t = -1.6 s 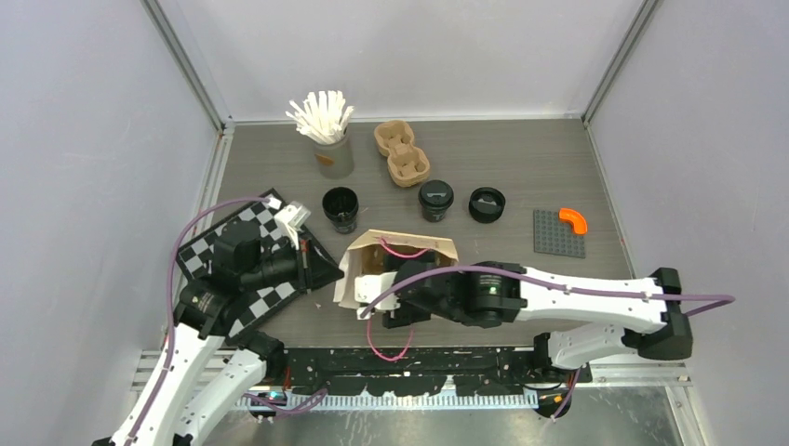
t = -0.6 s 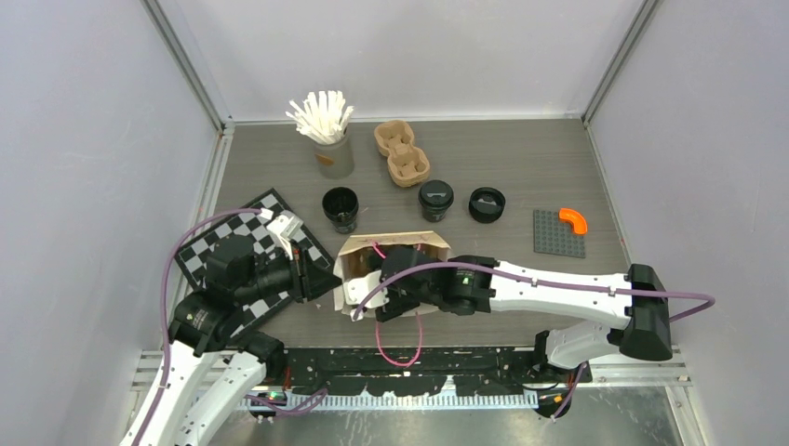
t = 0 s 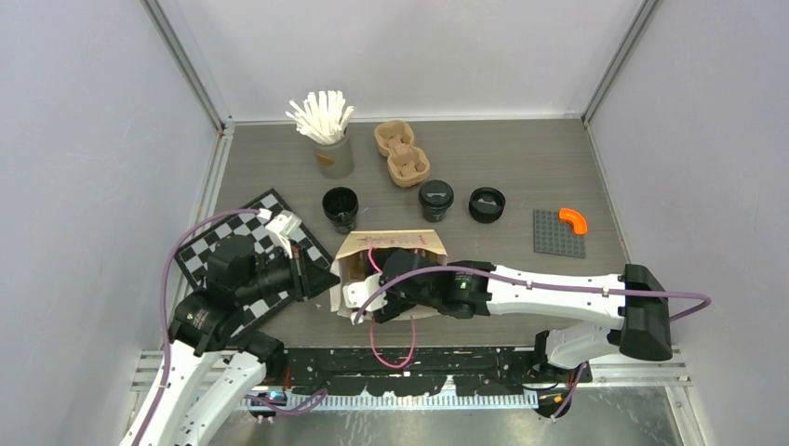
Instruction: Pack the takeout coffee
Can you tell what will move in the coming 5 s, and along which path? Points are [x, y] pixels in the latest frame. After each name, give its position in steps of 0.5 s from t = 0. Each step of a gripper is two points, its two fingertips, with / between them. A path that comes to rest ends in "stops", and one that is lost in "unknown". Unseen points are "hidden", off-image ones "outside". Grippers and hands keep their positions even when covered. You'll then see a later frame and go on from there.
paper bag with pink handles: [390, 274] [389, 273] [388, 272] [387, 271] [386, 271] [383, 269] [379, 266] [377, 263] stops
robot's right gripper: [388, 289]/[381, 256] [381, 286]/[373, 255] [373, 288]/[363, 258] [372, 280]/[364, 250] [369, 279]/[361, 250] [364, 277]/[356, 248] [364, 271]/[358, 242] [363, 268]/[358, 239] [362, 266]/[357, 237] [360, 264]/[355, 234] [370, 267]/[363, 235]

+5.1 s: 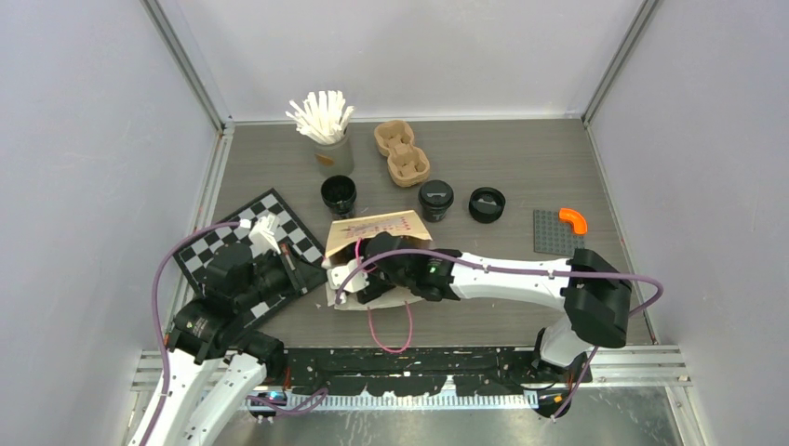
paper bag with pink handles: [377, 259] [377, 261] [376, 262] [374, 262] [371, 260] [371, 259] [373, 257] [377, 260] [385, 272] [396, 271] [392, 272]
black lidded coffee cup: hidden hidden hidden hidden hidden hidden hidden hidden [356, 272] [389, 272] [375, 281]
robot's right gripper: [372, 269]/[365, 236] [372, 270]/[367, 241] [362, 258]/[362, 246] [352, 256]/[352, 248] [347, 252]/[348, 245] [346, 251]/[347, 244] [349, 255]/[351, 242] [364, 261]/[368, 244] [375, 261]/[381, 241] [377, 257]/[389, 228] [382, 274]/[396, 250]

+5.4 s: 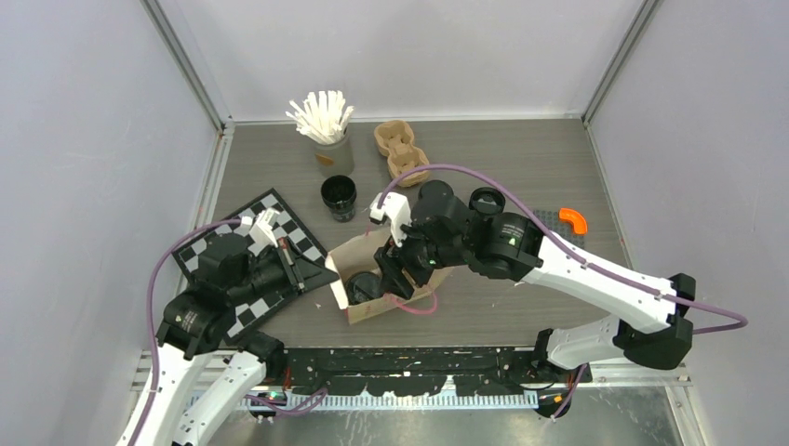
paper bag with pink handles: [388, 272] [389, 271] [387, 265] [383, 257] stops
black lidded coffee cup: [435, 201] [435, 201] hidden [435, 201] [435, 201] [435, 201] [435, 201] [435, 201] [453, 184] [463, 176] [437, 202]
robot's left gripper: [337, 274]/[337, 274] [336, 270]/[337, 269] [334, 258]/[334, 258] [319, 260]/[333, 256] [303, 276]/[321, 272] [301, 279]/[319, 274] [300, 279]/[319, 274] [299, 279]/[318, 274] [302, 263]/[320, 258] [312, 250]/[329, 245] [323, 244]/[329, 243]
robot's right gripper: [381, 286]/[394, 263] [384, 285]/[398, 259] [408, 197]/[439, 174] [453, 147]/[491, 139] [427, 182]/[458, 173] [423, 195]/[451, 182] [423, 199]/[449, 185] [423, 199]/[447, 184] [439, 183]/[467, 169] [457, 166]/[493, 152] [437, 203]/[467, 185]

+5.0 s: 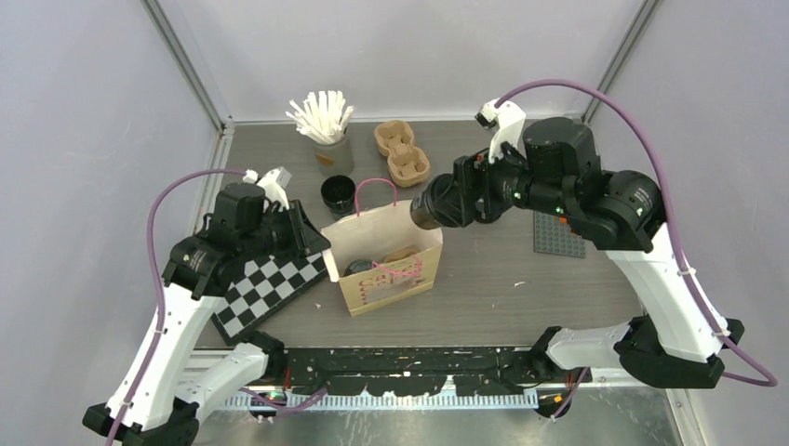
paper bag with pink handles: [382, 256] [390, 249] [391, 251] [391, 258] [390, 269] [392, 279] [396, 277] [397, 273] stops
black lidded coffee cup: [436, 203] [408, 224] [411, 241] hidden hidden [407, 275] [411, 276] [413, 266] [411, 261] stops
robot's left gripper: [323, 244]/[329, 243] [339, 225]/[341, 225] [335, 212]/[350, 212] [328, 239]/[342, 238] [324, 260]/[338, 260] [329, 276]/[340, 276] [338, 279]/[338, 279] [341, 279]/[342, 279] [341, 278]/[342, 278] [337, 276]/[343, 277] [333, 285]/[344, 285]
robot's right gripper: [437, 203]/[468, 185] [406, 229]/[431, 203] [413, 246]/[431, 212] [413, 276]/[426, 237] [406, 300]/[414, 259] [397, 313]/[403, 272] [396, 311]/[400, 271] [407, 292]/[406, 254] [416, 285]/[412, 248] [410, 285]/[403, 250] [409, 287]/[403, 252]

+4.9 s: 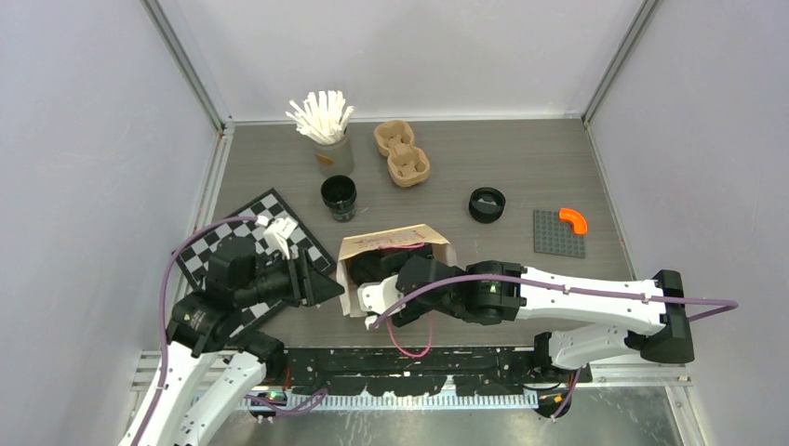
robot's left gripper: [332, 286]/[343, 286] [342, 278]/[343, 278] [346, 279]/[347, 279] [347, 281]/[347, 281] [347, 284]/[347, 284] stops

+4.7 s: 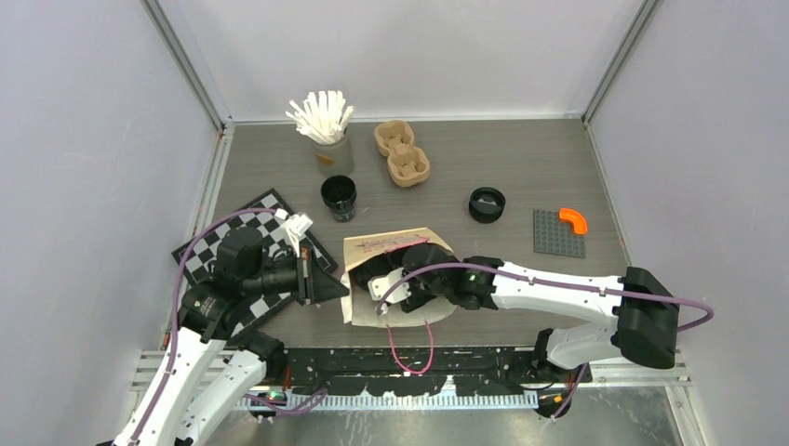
paper bag with pink handles: [398, 277] [398, 277] [400, 275] [402, 274] [403, 275] [403, 275] [403, 273] [403, 272] [403, 268] [402, 262] [404, 251]
black lidded coffee cup: [370, 271] [370, 271] [372, 269] [374, 267] [376, 267] [376, 267] [374, 269] [372, 270] [374, 269] [374, 267] [382, 257]
black lidded coffee cup: [409, 261] [409, 261] hidden hidden hidden hidden hidden hidden hidden [420, 257] [427, 251]
robot's left gripper: [349, 289]/[349, 289] [349, 289]/[349, 289] [349, 287]/[350, 287] [351, 284]/[351, 285] [351, 284]/[352, 284] [352, 283]/[352, 283] [352, 281]/[352, 281] [352, 277]/[352, 277] [353, 271]/[354, 271] [352, 265]/[353, 265] [350, 251]/[350, 251]
robot's right gripper: [419, 277]/[410, 247] [419, 277]/[411, 246] [421, 275]/[414, 244] [424, 275]/[417, 242] [427, 278]/[419, 243] [426, 279]/[417, 243] [423, 279]/[415, 242] [422, 276]/[417, 243] [420, 272]/[419, 242] [411, 262]/[415, 236] [410, 250]/[420, 224]

